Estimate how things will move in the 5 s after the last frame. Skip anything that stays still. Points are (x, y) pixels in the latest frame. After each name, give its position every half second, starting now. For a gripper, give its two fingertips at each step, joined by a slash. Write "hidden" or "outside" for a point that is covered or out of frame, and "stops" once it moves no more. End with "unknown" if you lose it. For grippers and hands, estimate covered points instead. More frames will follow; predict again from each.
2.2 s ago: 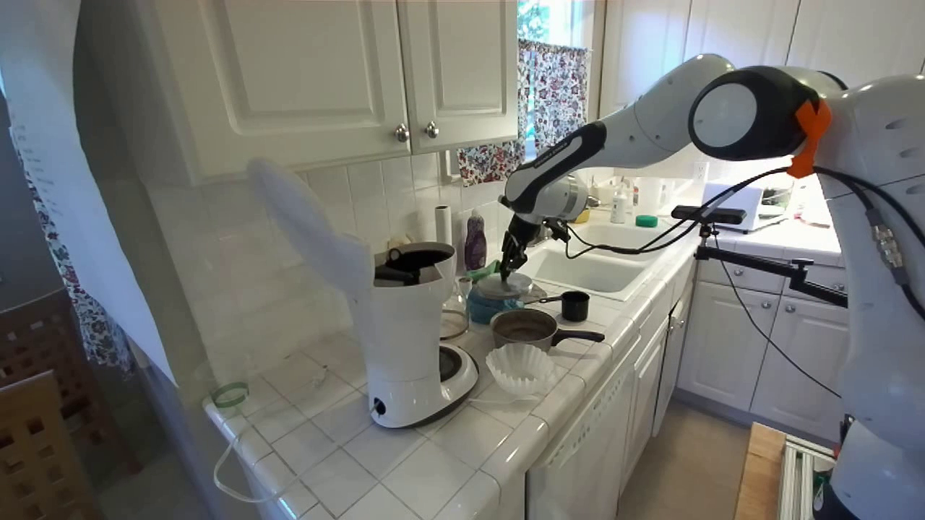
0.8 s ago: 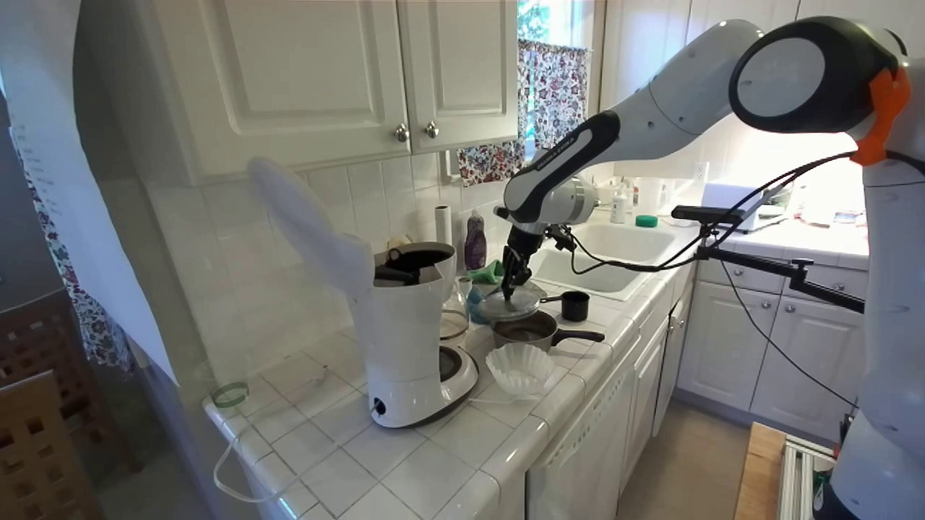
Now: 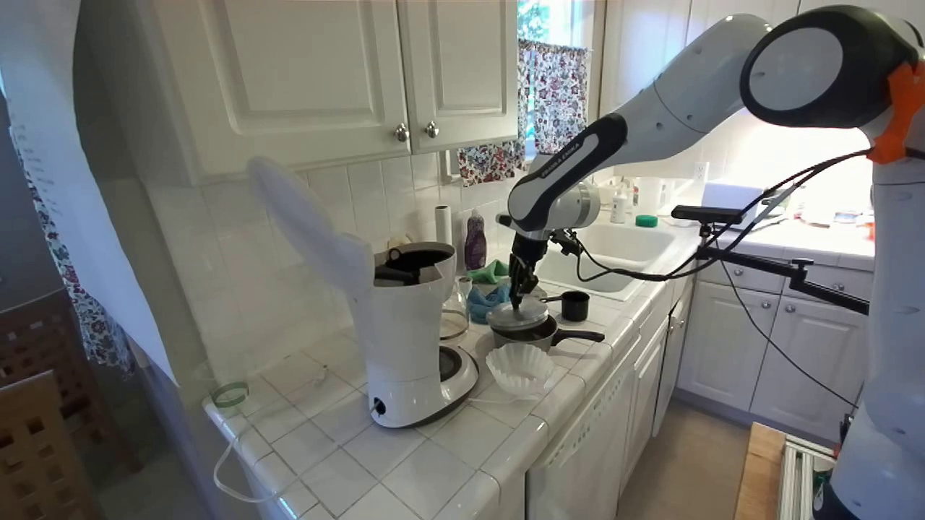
gripper: (513, 297)/(516, 302) (514, 298)/(518, 303) (517, 297)/(520, 303) (519, 296)/(523, 302) (517, 297)/(520, 303) (518, 298)/(522, 303) (522, 298)/(526, 304) (528, 294)/(533, 305) (528, 288)/(536, 306) (525, 282)/(534, 303) (521, 281)/(528, 302)

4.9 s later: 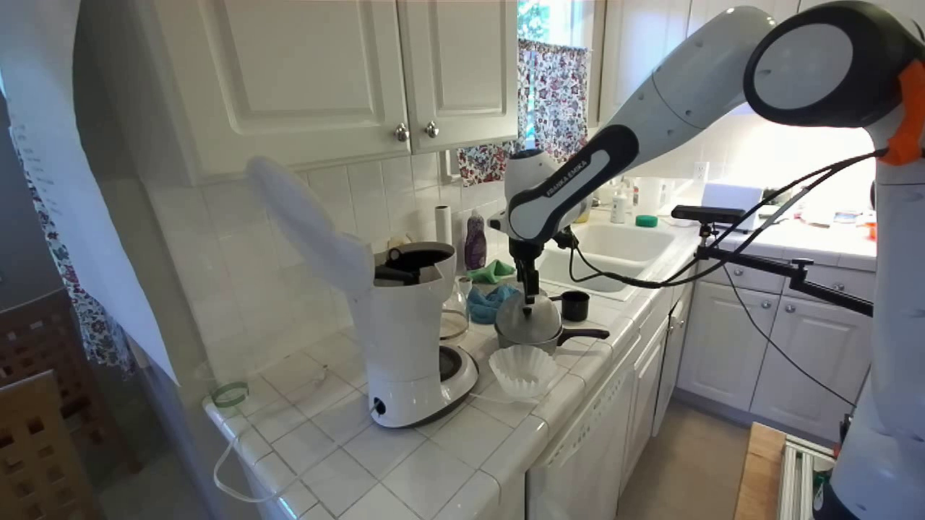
gripper: (522, 281)/(529, 302) (516, 279)/(522, 300) (519, 279)/(518, 300) (518, 281)/(511, 303) (522, 292)/(513, 315) (525, 304)/(518, 320) (524, 303)/(516, 323) (521, 310)/(518, 318) (521, 312)/(520, 314) (524, 306)/(519, 320) (529, 307)/(524, 328)

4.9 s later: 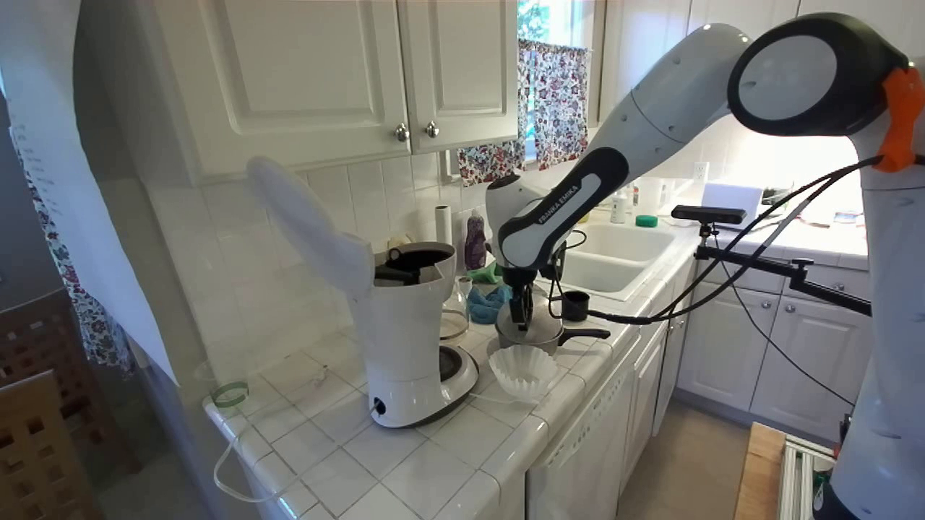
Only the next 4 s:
gripper: (528, 306)/(523, 328) (530, 313)/(528, 323) (531, 312)/(529, 318) (528, 309)/(526, 315) (525, 310)/(524, 315) (527, 313)/(526, 317) (534, 315)/(533, 319) (533, 303)/(530, 315) (530, 290)/(517, 303)

